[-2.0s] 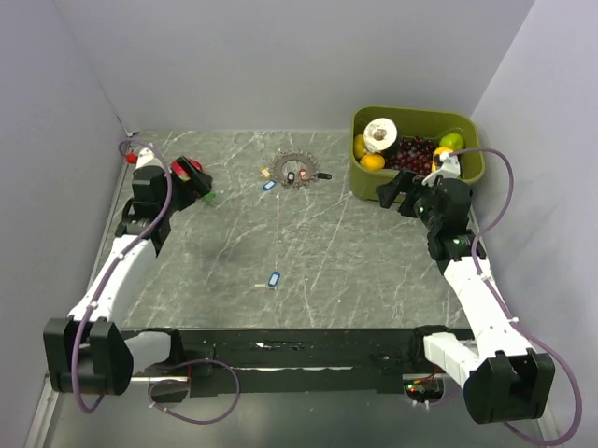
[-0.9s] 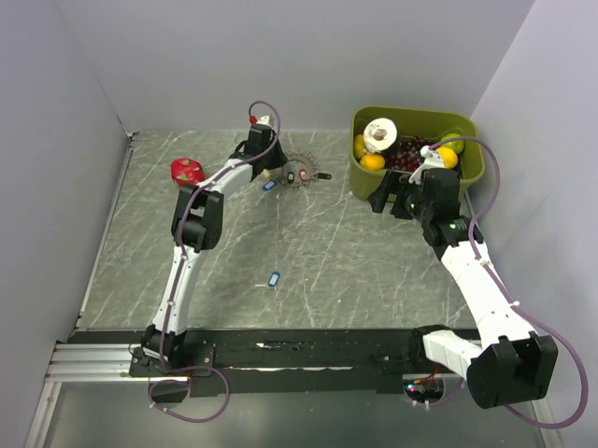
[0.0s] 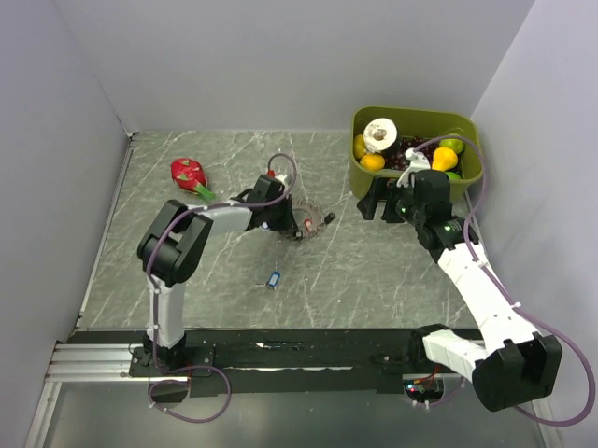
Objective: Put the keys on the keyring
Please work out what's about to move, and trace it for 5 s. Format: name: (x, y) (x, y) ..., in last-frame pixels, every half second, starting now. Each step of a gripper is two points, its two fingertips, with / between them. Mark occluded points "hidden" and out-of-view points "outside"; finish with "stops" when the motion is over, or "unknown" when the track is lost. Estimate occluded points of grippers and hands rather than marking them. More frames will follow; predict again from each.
large metal keyring with tagged keys: (301, 218) (298, 230) (298, 230) (295, 228) (295, 232) (296, 234) (296, 234) (298, 234) stops
robot's left gripper: (295, 229)/(295, 229) (278, 213)/(299, 213) (252, 217)/(272, 212) (252, 226)/(272, 221) (250, 230)/(270, 225) (255, 225)/(275, 223) (263, 226)/(282, 225) (257, 241)/(276, 237) (266, 244)/(282, 240) (270, 237)/(286, 233) (280, 225)/(294, 222)
robot's right gripper: (358, 204)/(386, 204) (330, 223)/(357, 219) (320, 218)/(334, 216) (313, 234)/(319, 233) (312, 244)/(312, 244) (308, 230)/(324, 226) (302, 242)/(315, 238) (291, 252)/(297, 249) (306, 248)/(310, 246) (327, 240)/(330, 239) (319, 251)/(322, 251)

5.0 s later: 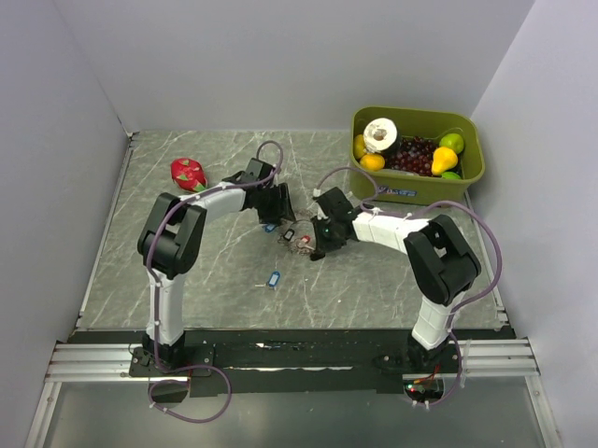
robot's left gripper: (280, 224)/(295, 221) (273, 218)/(290, 217) (261, 218)/(277, 217) (271, 237)/(283, 235) (276, 240)/(282, 239) (274, 244)/(277, 244) (272, 245)/(276, 244) (280, 242)/(283, 241) (274, 238)/(278, 238) (269, 226)/(279, 226) (270, 241)/(277, 241)
robot's right gripper: (317, 253)/(320, 252) (309, 261)/(313, 260) (312, 240)/(316, 240) (308, 236)/(312, 236) (306, 235)/(310, 235) stops

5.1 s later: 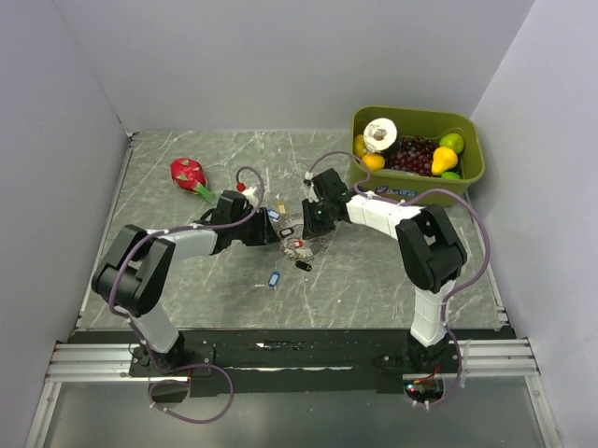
large metal keyring with tagged keys: (303, 237) (303, 237) (303, 235) (301, 236) (295, 239) (299, 242) (297, 249) (302, 257) (300, 259) (295, 251) (299, 253)
robot's left gripper: (272, 240)/(279, 240) (273, 241)/(279, 241) (279, 243)/(279, 243) (287, 225)/(287, 225) (290, 215)/(290, 215) (298, 228)/(298, 228) stops
robot's right gripper: (303, 238)/(306, 237) (303, 237)/(306, 236) (304, 234)/(307, 234) (304, 223)/(307, 222) (309, 215)/(327, 204) (308, 228)/(312, 206) (307, 235)/(306, 218) (300, 232)/(301, 220) (302, 232)/(308, 210) (301, 232)/(303, 221) (301, 229)/(301, 229)

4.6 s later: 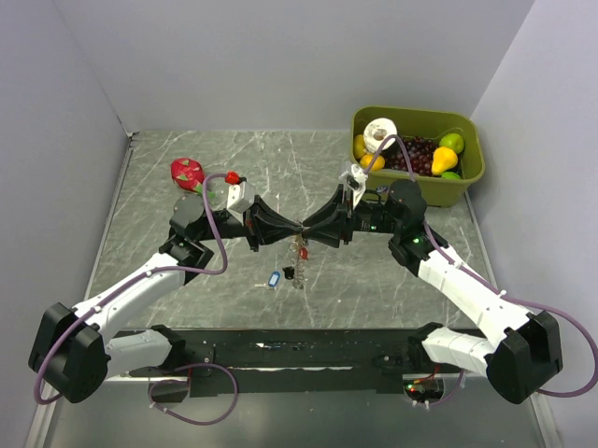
large metal keyring with tagged keys: (299, 256) (300, 252) (300, 250) (301, 251) (306, 252) (312, 250) (309, 253) (307, 251) (301, 267) (294, 289) (293, 290)
key with blue tag: (271, 281) (271, 281) (271, 281) (271, 281) (271, 281) (271, 281) (271, 281) (271, 281) (263, 276) (252, 268) (251, 268)
robot's left gripper: (302, 229)/(302, 229) (302, 227)/(302, 227) (299, 210)/(303, 225) (293, 209)/(296, 223) (297, 225)/(298, 233) (304, 226)/(304, 233) (310, 224)/(310, 231) (313, 222)/(314, 230) (311, 222)/(311, 222) (303, 215)/(307, 223) (257, 212)/(281, 214)
robot's right gripper: (301, 233)/(302, 222) (300, 229)/(300, 229) (299, 229)/(299, 229) (303, 227)/(303, 227) (313, 227)/(313, 227) (314, 228)/(314, 228) (314, 227)/(314, 227) (314, 227)/(314, 227) (315, 225)/(315, 225) (314, 225)/(314, 225) (302, 258)/(309, 249)

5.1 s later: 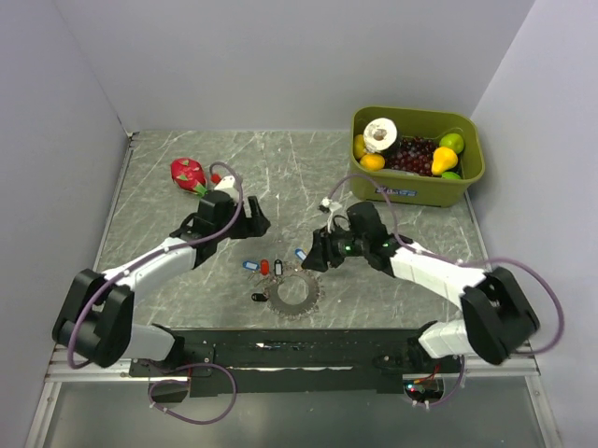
large metal keyring with tagged keys: (293, 290) (296, 289) (299, 287) (302, 285) (303, 285) (303, 285) (303, 285) (302, 284) (300, 282) (298, 277) (298, 269)
robot's left gripper: (246, 224)/(269, 223) (256, 253)/(274, 250) (267, 261)/(283, 259) (261, 249)/(278, 246) (260, 244)/(276, 241) (261, 246)/(277, 242) (261, 246)/(277, 242) (261, 246)/(277, 243) (259, 240)/(275, 238) (256, 231)/(273, 231) (261, 217)/(272, 225)
robot's right gripper: (302, 265)/(310, 259) (307, 281)/(316, 279) (309, 272)/(322, 268) (297, 247)/(307, 241) (289, 252)/(296, 248) (291, 256)/(296, 252) (293, 262)/(300, 257) (297, 260)/(297, 260) (299, 258)/(299, 258) (296, 256)/(296, 256) (295, 245)/(295, 245)

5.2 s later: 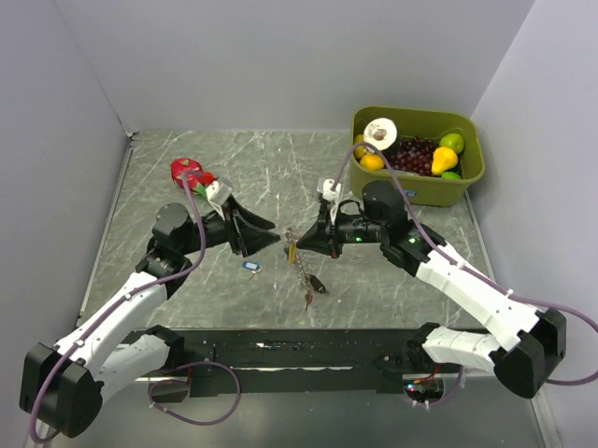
large metal keyring with tagged keys: (299, 263) (294, 257) (297, 260) (296, 262) (293, 262) (292, 259) (271, 234) (234, 215) (195, 210) stops
robot's left gripper: (274, 225)/(280, 236) (287, 232)/(289, 247) (289, 239)/(289, 249) (295, 243)/(295, 245) (294, 242)/(294, 242) (290, 240)/(290, 240) (270, 216)/(270, 216) (227, 200)/(227, 200) (181, 195)/(181, 195) stops
robot's right gripper: (297, 244)/(297, 244) (297, 247)/(297, 247) (295, 247)/(295, 247) (295, 246)/(295, 246) (300, 253)/(301, 224) (308, 242)/(314, 209) (301, 242)/(309, 216) (289, 252)/(307, 234) (261, 270)/(271, 259) (256, 278)/(266, 267) (256, 274)/(261, 268)

